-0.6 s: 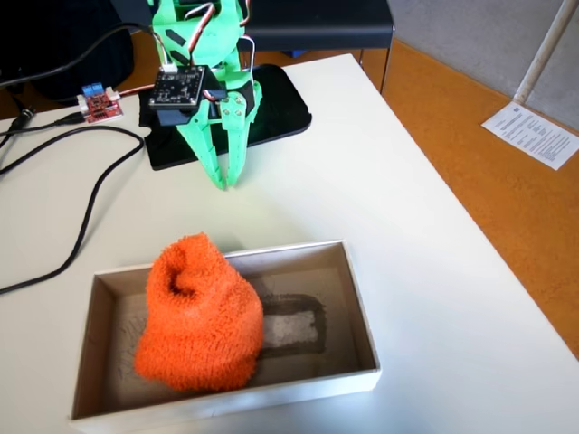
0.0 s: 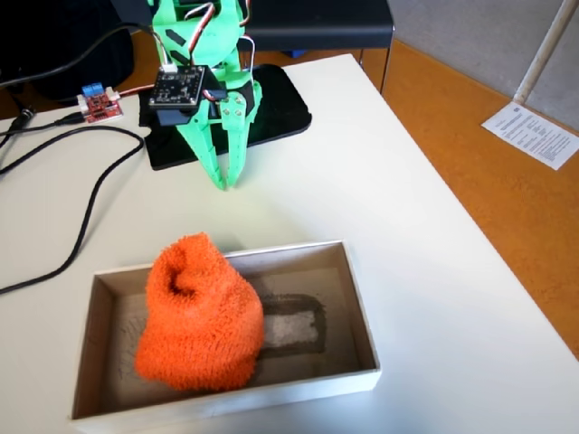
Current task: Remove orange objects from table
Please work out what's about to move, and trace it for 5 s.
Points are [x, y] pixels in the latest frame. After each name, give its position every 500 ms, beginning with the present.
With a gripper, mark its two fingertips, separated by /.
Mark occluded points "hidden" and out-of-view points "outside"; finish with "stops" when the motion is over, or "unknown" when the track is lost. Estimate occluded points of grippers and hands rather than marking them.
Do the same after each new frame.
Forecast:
green gripper: [223, 189]/[231, 185] [223, 189]/[231, 185] [223, 189]/[231, 185] [223, 189]/[231, 185] [223, 189]/[231, 185] [223, 189]/[231, 185] [222, 189]/[231, 186] [219, 191]/[230, 187] [206, 193]/[239, 185] [149, 201]/[287, 169] [122, 301]/[264, 260]

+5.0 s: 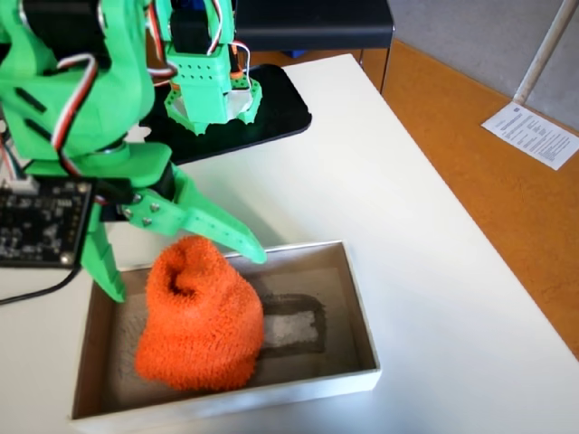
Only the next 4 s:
orange fuzzy sock: [199, 318] [171, 291] [142, 263] [114, 235] [88, 150] [90, 162] [134, 250] [172, 240] [191, 237]
green gripper: [122, 301]/[264, 260] [115, 268]/[228, 238] [108, 234]/[192, 216] [101, 201]/[157, 194] [72, 95]/[125, 86] [77, 106]/[127, 96] [122, 208]/[177, 195] [147, 194]/[212, 175] [158, 194]/[223, 174]

